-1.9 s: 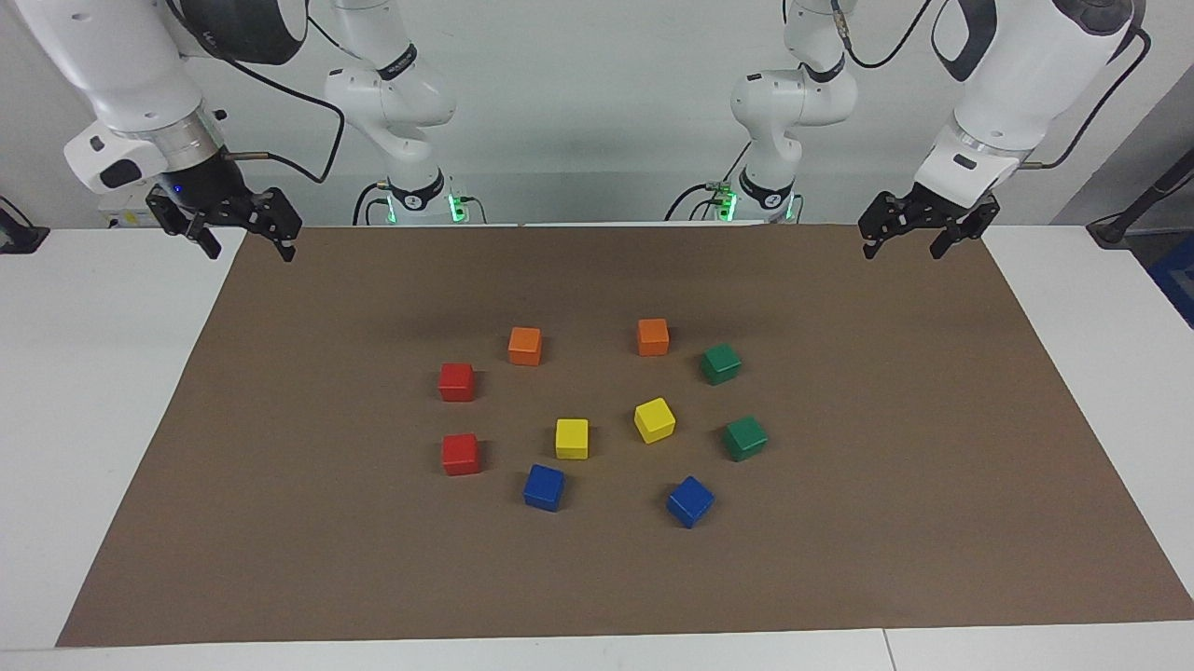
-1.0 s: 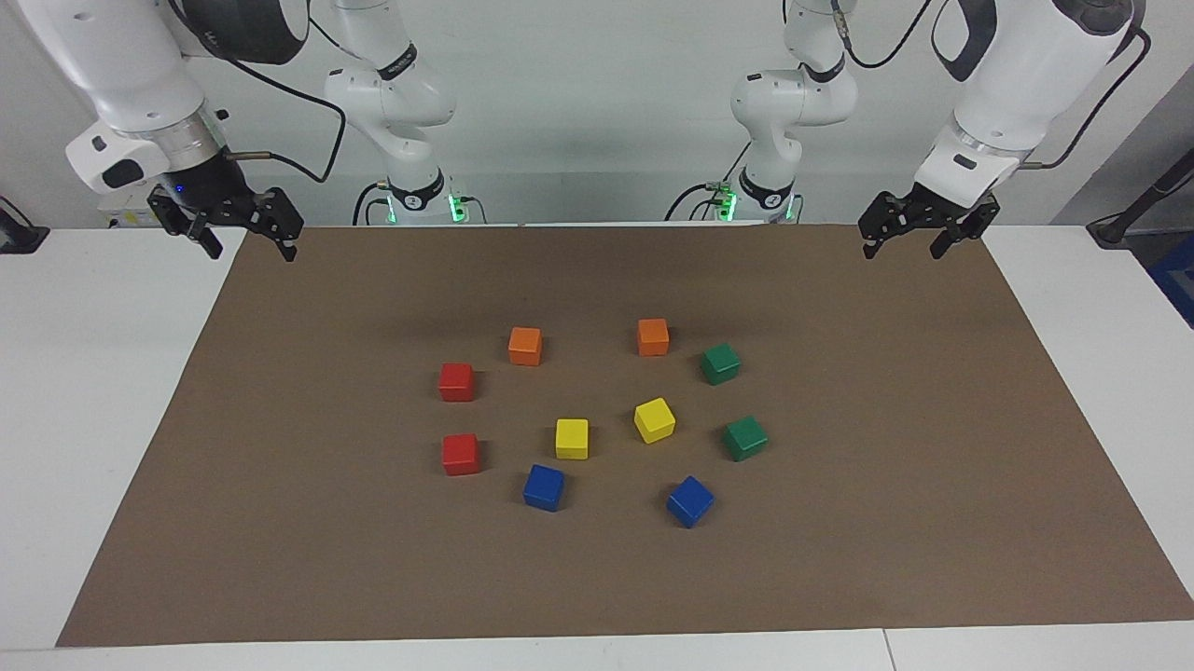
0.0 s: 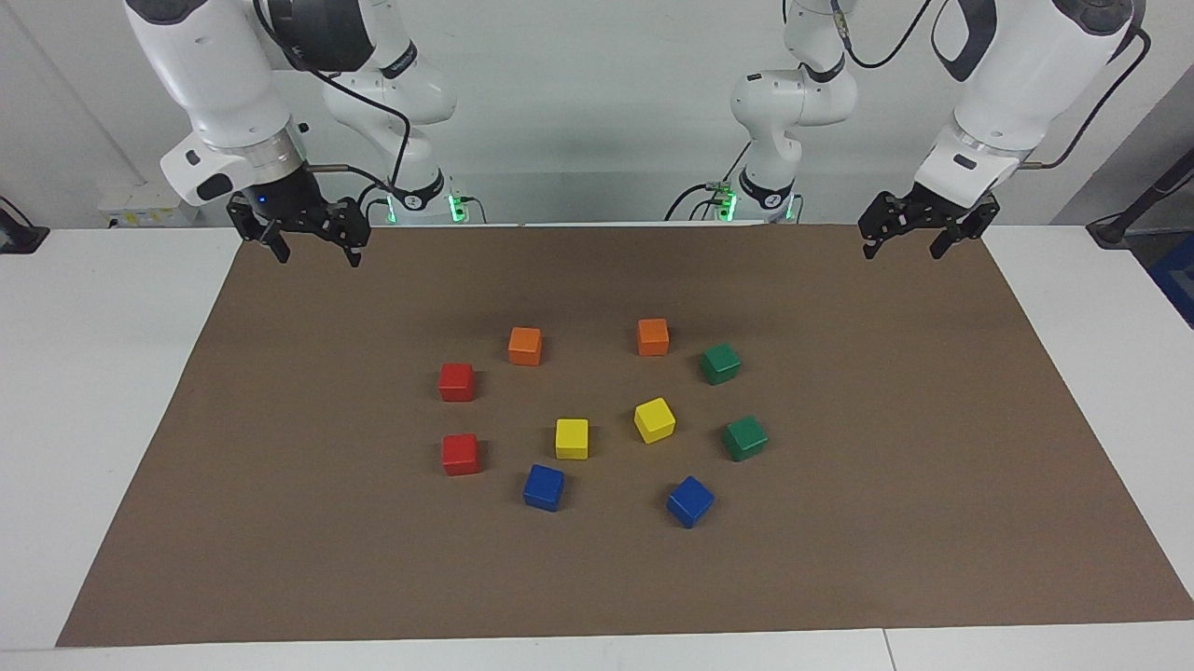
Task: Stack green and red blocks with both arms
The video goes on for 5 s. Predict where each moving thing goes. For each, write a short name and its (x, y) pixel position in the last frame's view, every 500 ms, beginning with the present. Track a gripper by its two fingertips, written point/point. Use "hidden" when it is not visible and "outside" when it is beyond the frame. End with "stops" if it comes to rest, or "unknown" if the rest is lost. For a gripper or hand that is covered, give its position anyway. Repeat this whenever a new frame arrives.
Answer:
red block: (457, 382) (457, 382) (457, 382) (457, 382) (457, 382) (457, 382) (456, 383) (455, 383) (407, 386) (304, 399) (306, 414)
robot's left gripper: (873, 254)/(935, 253) (872, 254)/(934, 253) (867, 256)/(929, 254) (810, 297)/(866, 290) (737, 342)/(786, 330) (706, 363)/(750, 346) (703, 366)/(745, 348) (698, 367)/(739, 350) (689, 371)/(730, 355) (692, 373)/(730, 358) (712, 374)/(736, 366)
robot's right gripper: (300, 270)/(365, 274) (366, 320)/(426, 323) (398, 355)/(454, 357) (415, 362)/(469, 363) (425, 374)/(477, 375) (427, 382)/(478, 382) (430, 387)/(479, 388) (443, 389)/(471, 390) (368, 387)/(399, 388) (293, 404)/(324, 403) (296, 419)/(327, 417)

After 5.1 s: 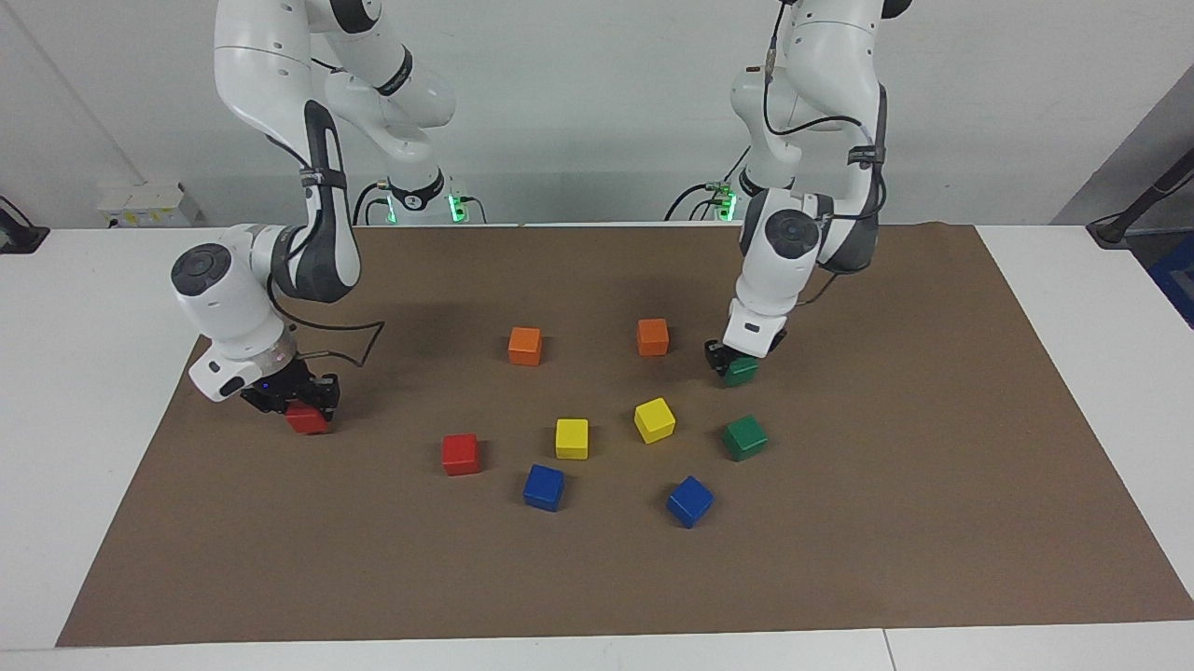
red block: (461, 455) (461, 455) (461, 455) (461, 455) (461, 455) (461, 455) (461, 455) (461, 455) (461, 455) (456, 455) (357, 421)
green block: (737, 367) (841, 370) (888, 384) (889, 393) (889, 397) (886, 397) (886, 397) (882, 397) (879, 399) (879, 399) hidden
robot's left gripper: (721, 374)/(745, 366) (834, 374)/(862, 371) (868, 386)/(896, 384) (869, 397)/(898, 395) (870, 399)/(898, 398) (869, 400)/(897, 398) (870, 399)/(896, 396) (864, 401)/(890, 397) (861, 403)/(888, 399) (858, 404)/(903, 398) (836, 427)/(883, 416)
robot's right gripper: (296, 419)/(327, 418) (294, 421)/(324, 419) (287, 419)/(342, 413) (292, 402)/(354, 395) (353, 388)/(415, 382) (396, 427)/(455, 423) (426, 441)/(483, 436) (426, 454)/(482, 449) (432, 458)/(487, 453) (442, 460)/(477, 458) (358, 426)/(393, 424)

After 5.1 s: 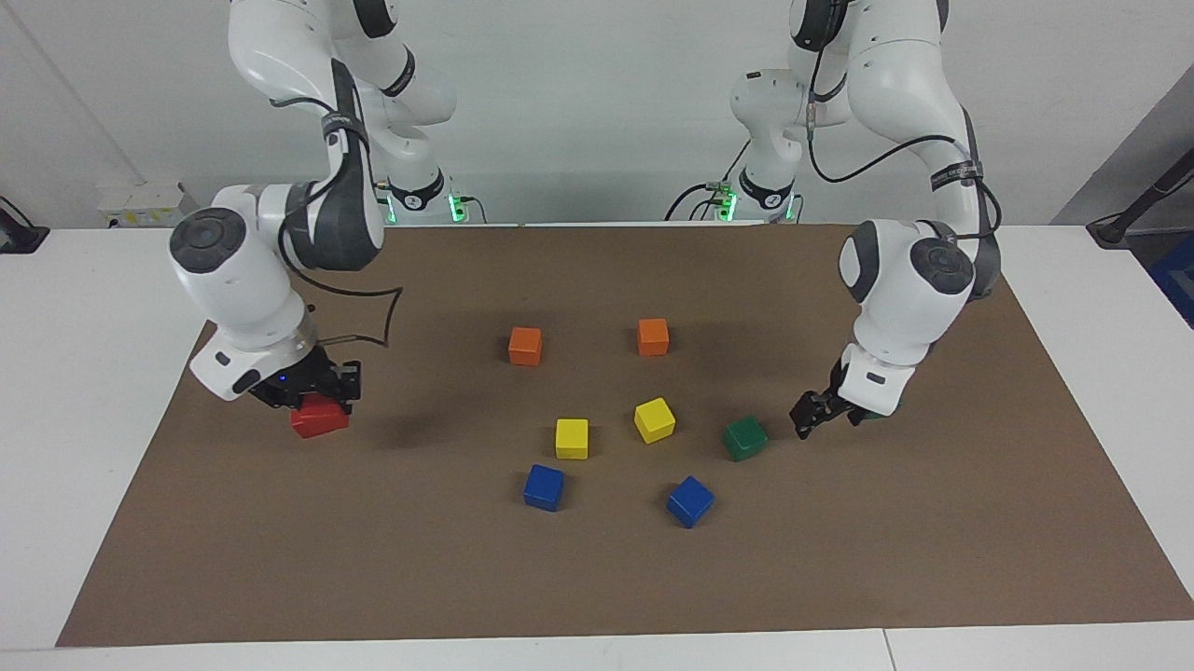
red block: (323, 410) (286, 405) (285, 401) (287, 397) (292, 399) stops
green block: (744, 438) (744, 438) (744, 438) (744, 438) (744, 438) (744, 438) (744, 438) (755, 436) (795, 419) (860, 391) (904, 385)
robot's left gripper: (806, 435)/(854, 422) (740, 445)/(785, 428) (728, 447)/(771, 428) (730, 449)/(774, 430) (729, 451)/(772, 432) (722, 451)/(764, 431) (719, 452)/(761, 431) (736, 451)/(761, 439) (788, 425)/(816, 412) (869, 392)/(900, 385) (889, 393)/(918, 389)
robot's right gripper: (313, 415)/(349, 411) (275, 415)/(311, 407) (280, 408)/(314, 400) stops

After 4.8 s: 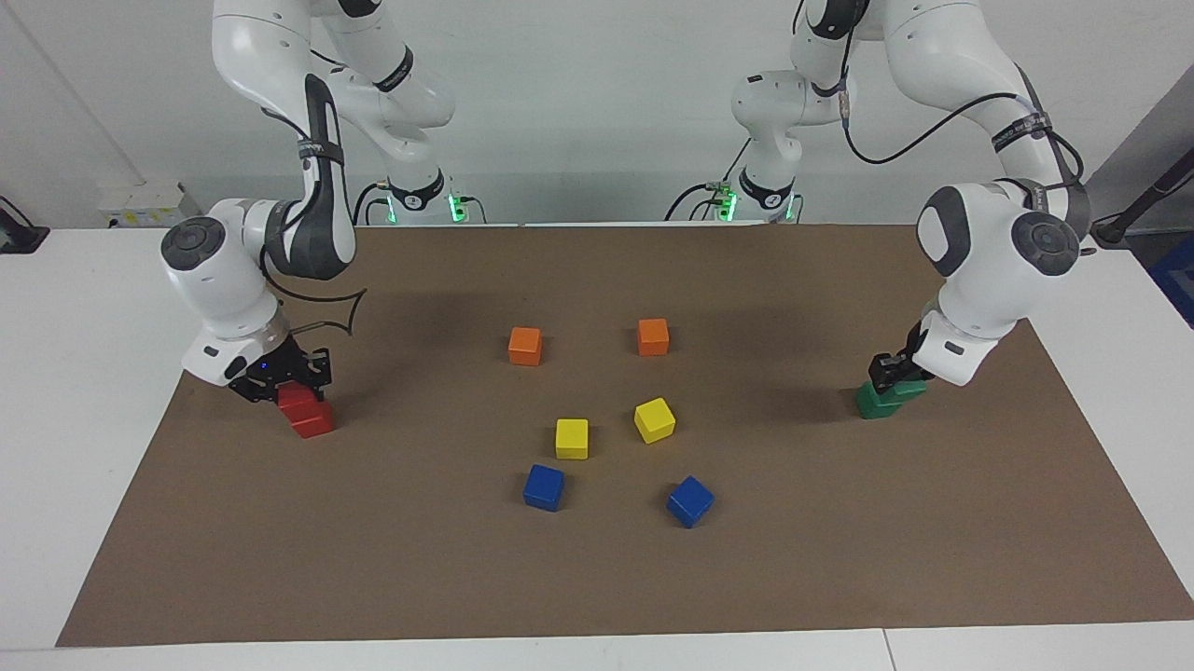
robot's left gripper: (886, 390)/(915, 385) (892, 398)/(920, 393) (888, 396)/(916, 392) (882, 393)/(910, 390) (880, 391)/(908, 388) (878, 391)/(906, 388) (877, 390)/(905, 387) (875, 390)/(910, 386) (876, 385)/(925, 380) (897, 332)/(949, 327) (903, 276)/(958, 271)
robot's right gripper: (285, 406)/(318, 398) (272, 406)/(327, 393) (261, 408)/(320, 396) (263, 376)/(328, 368) (256, 304)/(324, 299) (260, 263)/(329, 259) (252, 260)/(320, 257) (253, 261)/(320, 258) (248, 262)/(317, 259) (241, 261)/(311, 258) (240, 256)/(308, 254)

